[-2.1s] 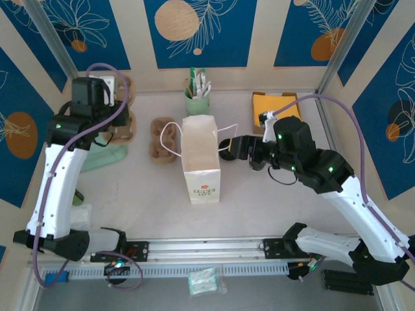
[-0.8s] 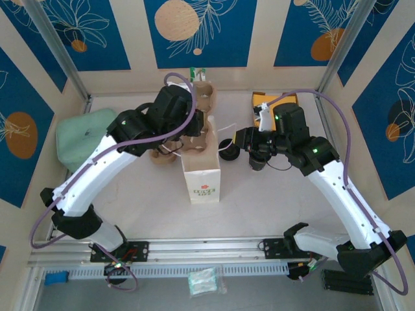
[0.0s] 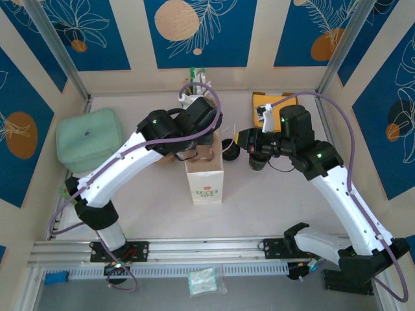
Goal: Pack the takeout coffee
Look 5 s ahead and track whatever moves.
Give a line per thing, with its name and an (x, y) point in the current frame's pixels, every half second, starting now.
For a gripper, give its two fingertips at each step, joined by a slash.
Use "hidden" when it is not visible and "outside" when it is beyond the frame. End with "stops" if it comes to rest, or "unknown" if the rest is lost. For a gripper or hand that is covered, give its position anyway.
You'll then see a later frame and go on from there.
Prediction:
brown pulp cup carrier: (202, 132) (203, 137) (203, 143) (202, 146) (202, 146) (202, 146) (203, 145) (202, 146) (200, 149) (202, 150) (204, 154)
robot's left gripper: (199, 129)/(203, 129) (200, 135)/(204, 135) (199, 139)/(204, 139) (200, 144)/(204, 144) (200, 144)/(204, 144) (199, 143)/(204, 142) (200, 139)/(205, 139) (199, 138)/(203, 137) (196, 145)/(200, 145) (198, 147)/(202, 147) (201, 152)/(205, 152)

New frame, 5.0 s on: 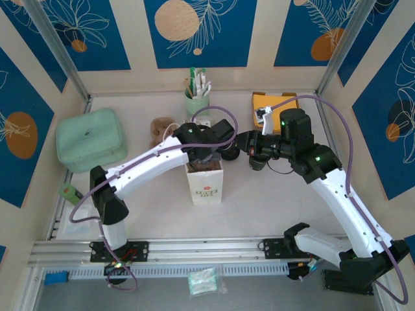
robot's right gripper: (235, 139)/(235, 139) (235, 140)/(236, 140) (236, 140)/(236, 141) (232, 137)/(243, 139) (226, 134)/(236, 136) (227, 133)/(235, 134) (234, 134)/(240, 138) (231, 133)/(235, 137) (230, 134)/(230, 134) (234, 131)/(234, 131) (234, 131)/(234, 131)

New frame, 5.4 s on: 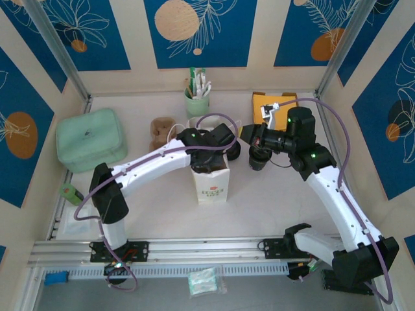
brown pulp cup carrier: (208, 158) (209, 162) (209, 167) (209, 169) (209, 171) (209, 172) stops
robot's left gripper: (206, 159)/(210, 159) (206, 162)/(210, 162) (206, 166)/(209, 166) (204, 170)/(208, 169) (205, 170)/(208, 170) (201, 169)/(213, 168) (204, 159)/(220, 158) (200, 147)/(219, 145) (202, 138)/(222, 136) (198, 141)/(219, 140) (203, 142)/(224, 142)

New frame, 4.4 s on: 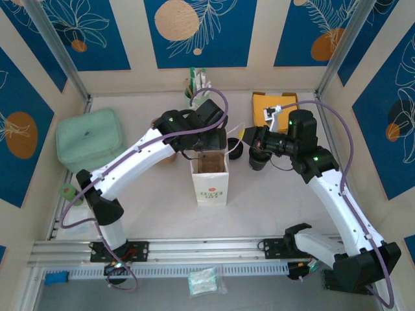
robot's left gripper: (199, 141)/(219, 140) (201, 141)/(222, 141) (203, 145)/(225, 146) (204, 152)/(225, 155) (198, 154)/(220, 157) (195, 154)/(216, 157) (190, 147)/(214, 152) (161, 132)/(187, 133) (155, 126)/(181, 124) (153, 123)/(176, 119) (149, 127)/(171, 122)
robot's right gripper: (239, 134)/(239, 134) (239, 135)/(239, 135) (239, 135)/(240, 135) (238, 137)/(239, 137) (238, 139)/(241, 141) (239, 137)/(249, 142) (248, 141)/(260, 146) (255, 147)/(270, 154) (261, 144)/(279, 151) (257, 146)/(277, 150) (253, 146)/(274, 146)

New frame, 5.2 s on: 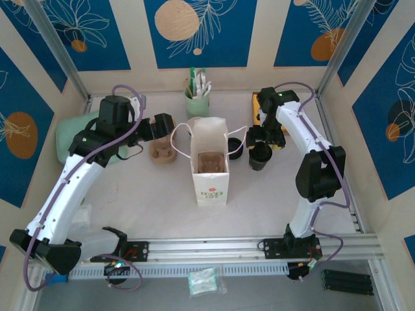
robot's right gripper: (253, 148)/(273, 148) (253, 150)/(271, 150) (254, 152)/(273, 151) (249, 150)/(268, 148) (251, 148)/(272, 146) (252, 152)/(272, 151) (252, 154)/(270, 152) (253, 154)/(269, 153) (254, 156)/(269, 155) (253, 160)/(269, 159) (255, 163)/(271, 162)

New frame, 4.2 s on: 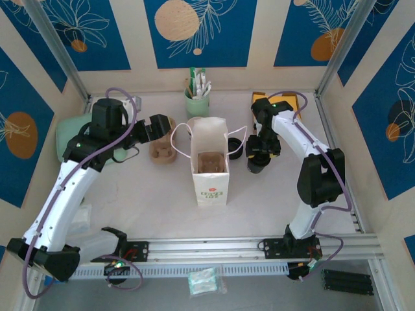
white paper bag: (210, 162) (210, 162) (210, 162) (210, 162) (210, 162) (210, 162) (209, 162) (209, 162) (209, 165) (209, 169) (208, 172)
black lidded coffee cup: (259, 160) (260, 155) (261, 150) (261, 140) (258, 113) (227, 114) (209, 130) (206, 136) (205, 141) (202, 147) (200, 154)
robot's left gripper: (147, 130)/(168, 123) (147, 130)/(168, 123) (149, 131)/(169, 124) (154, 132)/(173, 125) (162, 134)/(178, 129) (165, 135)/(179, 130) (168, 133)/(180, 129) (173, 133)/(181, 130) (178, 135)/(185, 132) (181, 139)/(182, 138) (184, 151)/(185, 151)
robot's right gripper: (253, 157)/(269, 156) (254, 162)/(270, 162) (255, 160)/(271, 160) (260, 141)/(277, 142) (259, 115)/(277, 116) (229, 118)/(248, 114) (205, 134)/(223, 128) (201, 141)/(218, 135) (208, 145)/(226, 139) (204, 152)/(221, 145) (195, 156)/(212, 149)

